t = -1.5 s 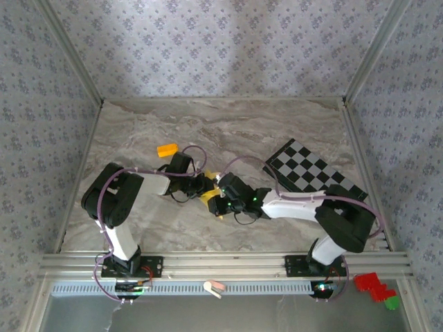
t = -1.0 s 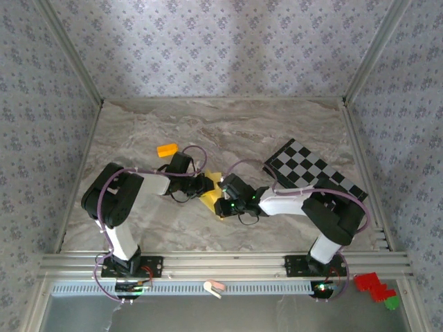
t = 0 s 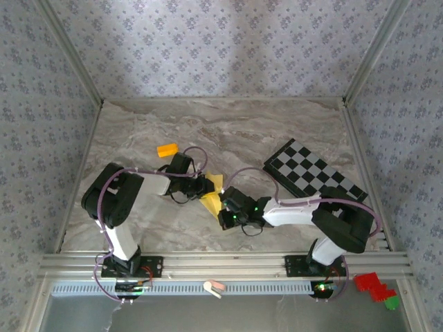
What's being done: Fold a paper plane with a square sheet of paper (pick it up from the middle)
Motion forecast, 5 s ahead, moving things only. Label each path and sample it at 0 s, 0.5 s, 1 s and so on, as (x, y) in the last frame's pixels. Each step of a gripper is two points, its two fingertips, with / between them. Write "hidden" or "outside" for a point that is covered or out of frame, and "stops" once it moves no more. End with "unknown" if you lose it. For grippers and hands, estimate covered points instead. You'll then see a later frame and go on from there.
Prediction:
robot's left gripper: (213, 192)/(215, 191) (213, 192)/(215, 191) (213, 192)/(215, 191) (213, 192)/(215, 191) (213, 192)/(215, 191) (213, 192)/(215, 191) (213, 192)/(215, 191) (211, 189)/(215, 187) (208, 193)/(210, 192) (212, 202)/(213, 202) (213, 204)/(214, 203)
robot's right gripper: (221, 220)/(222, 220) (225, 217)/(226, 217) (211, 208)/(212, 208) (216, 213)/(216, 213) (221, 221)/(222, 221) (215, 211)/(215, 211) stops

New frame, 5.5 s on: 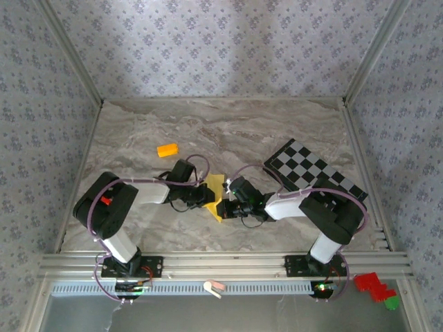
robot's left gripper: (215, 202)/(216, 201) (216, 201)/(217, 200) (214, 193)/(215, 192) (212, 189)/(214, 187) (212, 186)/(214, 184) (210, 176)/(212, 174) (204, 172)/(207, 170) (215, 184)/(218, 182) (219, 193)/(221, 191) (212, 176)/(215, 175) (207, 169)/(210, 167)

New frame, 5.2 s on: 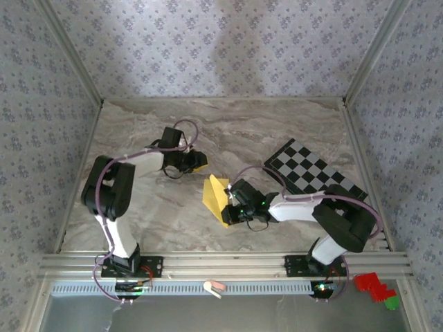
robot's left gripper: (203, 166)/(207, 164) (193, 178)/(199, 174) (193, 181)/(199, 178) (218, 193)/(220, 192) (226, 194)/(227, 193) stops
robot's right gripper: (223, 217)/(225, 217) (227, 204)/(237, 203) (221, 211)/(227, 210) (229, 211)/(236, 208) (227, 217)/(231, 215) (216, 216)/(220, 215) (218, 214)/(221, 213) (217, 208)/(219, 207) (219, 213)/(221, 212) (224, 223)/(225, 222) (233, 214)/(235, 214)

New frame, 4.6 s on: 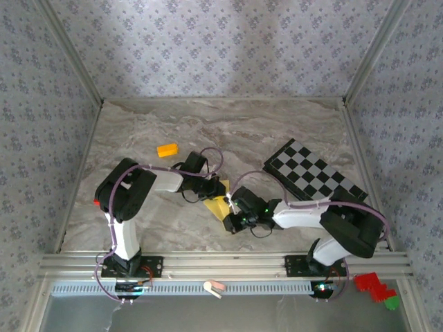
yellow sheet of paper: (218, 199) (218, 199) (217, 198) (217, 199) (253, 170) (234, 186) (221, 196) (218, 198) (213, 199) stops
robot's left gripper: (225, 195)/(226, 195) (225, 193)/(228, 192) (210, 175)/(214, 173) (203, 182)/(207, 180) (188, 175)/(192, 172) (164, 176)/(168, 172) (161, 178)/(165, 173) (189, 193)/(191, 191) (190, 196)/(192, 195) (200, 198)/(201, 198) (207, 199)/(207, 199)
robot's right gripper: (225, 225)/(226, 225) (234, 207)/(238, 207) (221, 205)/(229, 204) (218, 204)/(221, 203) (251, 176)/(252, 176) (235, 194)/(235, 194) (211, 206)/(216, 202) (226, 208)/(229, 207) (215, 212)/(216, 212) (210, 210)/(211, 210) (212, 208)/(214, 208)

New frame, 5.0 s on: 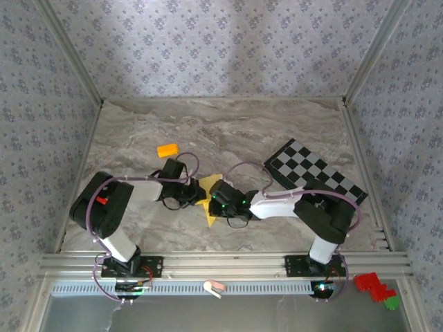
robot's left gripper: (207, 199)/(207, 199) (209, 199)/(209, 199) (209, 199)/(209, 199) (209, 199)/(209, 199) (209, 199)/(209, 199) (209, 199)/(209, 199) (209, 199)/(211, 198) (204, 186)/(209, 185) (206, 208)/(214, 212) (210, 208)/(215, 210) (208, 203)/(217, 210)
robot's right gripper: (212, 208)/(213, 208) (227, 193)/(233, 195) (227, 197)/(235, 200) (226, 197)/(233, 199) (226, 197)/(231, 199) (224, 197)/(228, 198) stops

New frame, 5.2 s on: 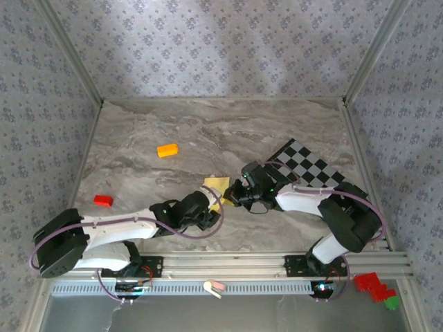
yellow sheet of paper: (213, 197) (213, 196) (213, 196) (214, 197) (215, 197) (215, 197) (216, 199) (217, 201) (218, 204) stops
robot's left gripper: (206, 204)/(216, 212) (208, 201)/(219, 210) (209, 202)/(216, 208) (211, 204)/(214, 206) (211, 205)/(215, 208) (213, 205)/(214, 206) (212, 206)/(212, 206) (215, 209)/(215, 209) (218, 208)/(219, 208) (219, 211)/(219, 211) (217, 212)/(217, 212)
robot's right gripper: (224, 198)/(224, 198) (223, 196)/(223, 196) (222, 195)/(222, 195) (222, 195)/(222, 195) (222, 196)/(222, 196) (222, 195)/(222, 195) (225, 190)/(229, 194) (237, 182)/(244, 186) (233, 190)/(241, 189) (232, 195)/(239, 193) (229, 197)/(235, 195)

